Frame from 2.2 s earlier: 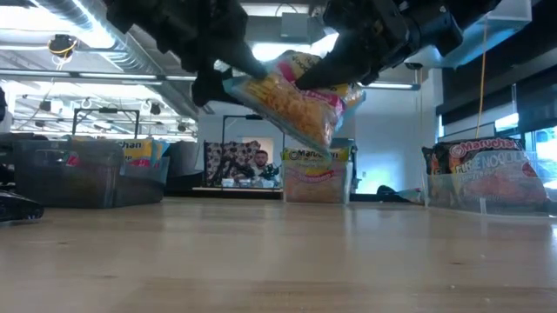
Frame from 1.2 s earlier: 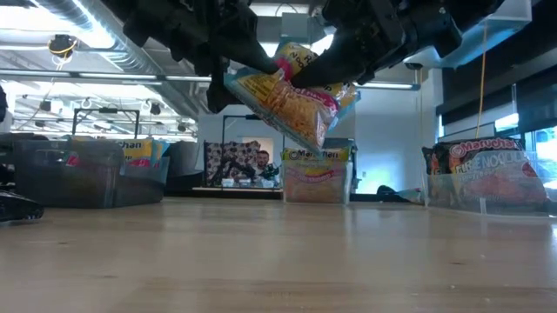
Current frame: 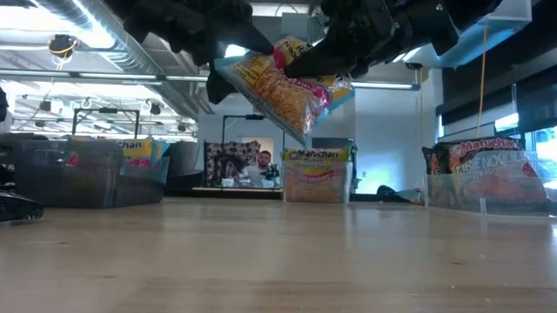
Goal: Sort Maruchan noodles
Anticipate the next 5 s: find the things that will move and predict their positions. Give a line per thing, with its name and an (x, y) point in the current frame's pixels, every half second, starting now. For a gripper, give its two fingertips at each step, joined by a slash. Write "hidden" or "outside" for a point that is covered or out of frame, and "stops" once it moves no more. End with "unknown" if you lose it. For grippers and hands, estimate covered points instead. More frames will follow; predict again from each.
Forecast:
yellow and blue ramen packet: (287, 87) (286, 86) (286, 86) (283, 81) (273, 71) (268, 69) (269, 66) (271, 61) (274, 23) (276, 13) (279, 12)
robot's left gripper: (270, 88)/(272, 50) (271, 90)/(277, 51) (270, 93)/(278, 55) (262, 101)/(267, 52) (269, 105)/(274, 59) (269, 104)/(273, 75) (269, 102)/(271, 81) (270, 97)/(270, 76) (295, 43)/(293, 20) (298, 28)/(297, 5) (297, 30)/(297, 6)
robot's right gripper: (285, 74)/(284, 79) (284, 70)/(283, 76) (284, 74)/(283, 79) (283, 70)/(282, 76) (267, 57)/(267, 64) (266, 54)/(266, 62) (266, 47)/(265, 66) (326, 58)/(318, 79) (324, 32)/(315, 61) (299, 5)/(292, 36) (294, 21)/(292, 34)

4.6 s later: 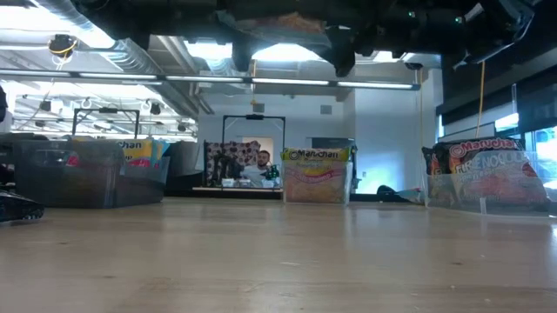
yellow and blue ramen packet: (276, 12) (280, 12) (276, 38) (265, 72) (258, 84) (258, 88) (259, 93) (253, 95) (196, 80) (131, 90) (106, 124)
robot's left gripper: (298, 28)/(297, 5) (297, 32)/(297, 7) (259, 54)/(254, 17) (252, 31)/outside (266, 57)/(265, 21) (264, 89)/(267, 55) (263, 101)/(266, 80) (261, 95)/(262, 83) (213, 81)/(213, 72) (136, 79)/(134, 74) (115, 135)/(113, 133)
robot's right gripper: (297, 4)/(291, 33) (294, 21)/(292, 34) (295, 47)/(293, 57) (284, 105)/(284, 111) (278, 102)/(278, 108) (278, 103)/(278, 109) (278, 103)/(278, 109) (278, 98)/(279, 111) (316, 84)/(314, 97) (315, 101)/(314, 111) (312, 94)/(312, 107)

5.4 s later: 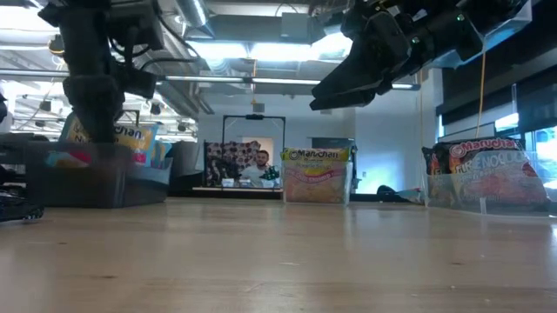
yellow and blue ramen packet: (104, 155) (100, 161) stops
yellow and blue ramen packet: (423, 196) (423, 196) (423, 196) (423, 196) (423, 196) (423, 196) (423, 196) (423, 196) (423, 196) (423, 196) (410, 196)
robot's left gripper: (112, 155)/(111, 155) (113, 159)/(111, 159) (125, 140)/(124, 143) (138, 130)/(140, 134) (192, 96)/(196, 89) (201, 88)/(204, 77) (200, 85)/(202, 73) (201, 84)/(203, 73) (204, 82)/(207, 71) (208, 78)/(212, 66) (207, 75)/(210, 62)
robot's right gripper: (312, 94)/(312, 107) (312, 93)/(312, 107) (312, 84)/(309, 102) (311, 82)/(309, 100) (312, 85)/(310, 103) (341, 81)/(349, 87) (389, 139)/(403, 140) (418, 175)/(429, 174) (435, 186)/(435, 186) (436, 187)/(436, 187) (415, 192)/(415, 192)

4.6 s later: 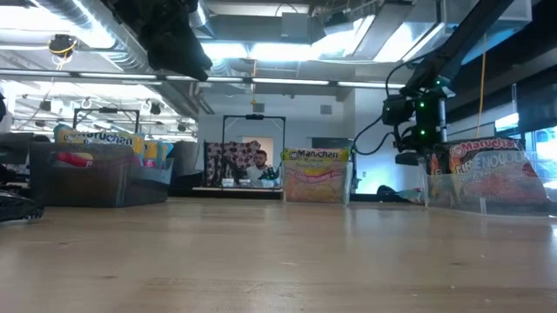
yellow and blue ramen packet: (423, 196) (406, 196) (391, 197) (380, 199) (360, 200) (332, 199) (321, 199) (313, 199) (307, 199) (306, 199) (302, 199)
robot's left gripper: (208, 77)/(212, 66) (207, 75)/(210, 62) (208, 75)/(211, 62) (208, 75)/(211, 62) (219, 77)/(222, 61) (255, 128)/(264, 116) (296, 175)/(311, 167) (266, 201)/(280, 202) (264, 144)/(271, 136) (270, 141)/(279, 131) (281, 172)/(290, 163)
robot's right gripper: (433, 189)/(433, 189) (409, 192)/(409, 192) (384, 190)/(384, 190) (376, 191)/(376, 191) (332, 190)/(332, 190) (302, 158)/(302, 158) (354, 174)/(354, 174) (349, 192)/(349, 192) (352, 191)/(352, 191) (333, 181)/(333, 181) (318, 174)/(320, 176)

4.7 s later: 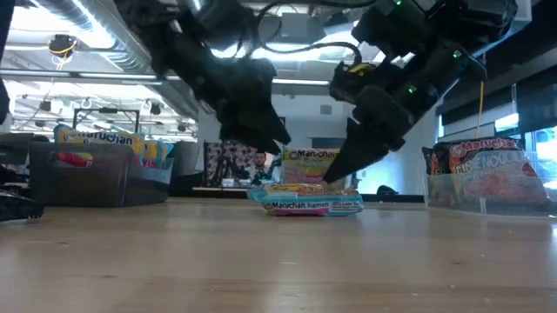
yellow and blue ramen packet: (306, 199) (299, 200) (292, 200) (292, 200) (292, 201) (292, 200) (286, 190) (279, 177) (272, 163) (222, 131) (162, 93)
robot's left gripper: (279, 152)/(288, 142) (283, 173)/(292, 165) (286, 171)/(294, 163) (283, 205)/(290, 186) (282, 201)/(285, 169) (282, 206)/(289, 183) (285, 201)/(288, 191) (288, 198)/(288, 197) (287, 155)/(287, 155) (234, 94)/(234, 94) (173, 66)/(173, 66)
robot's right gripper: (326, 181)/(326, 181) (318, 191)/(319, 191) (316, 198)/(312, 194) (316, 198)/(312, 195) (314, 196)/(310, 193) (310, 194)/(307, 189) (304, 191)/(302, 185) (327, 170)/(323, 166) (372, 163)/(366, 158) (369, 163)/(364, 158) (362, 158)/(359, 154)

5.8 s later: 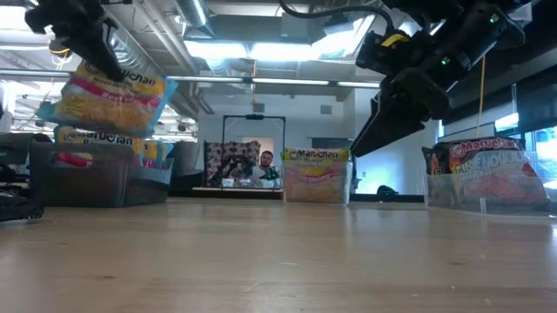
yellow and blue ramen packet: (110, 99) (107, 117) (104, 134) (101, 151) (90, 149) stops
gray plastic bin: (99, 175) (96, 175) (93, 175) (91, 175) (77, 174) stops
black fire noodle packet: hidden hidden hidden hidden hidden hidden hidden hidden hidden (467, 202) (403, 203)
robot's left gripper: (124, 78)/(124, 78) (120, 100)/(120, 100) (111, 122)/(111, 122) (108, 136)/(108, 136) (97, 134)/(94, 135) (152, 82)/(152, 75) (233, 56)/(233, 46) (246, 105)/(245, 100) (247, 116)/(247, 113) (252, 112)/(253, 108) (313, 116)/(317, 109)
robot's right gripper: (354, 155)/(353, 152) (354, 155)/(353, 152) (354, 155)/(353, 152) (354, 155)/(353, 153) (353, 154)/(354, 153) (451, 118)/(432, 136) outside outside outside (443, 193)/(449, 198) (403, 158)/(404, 174)

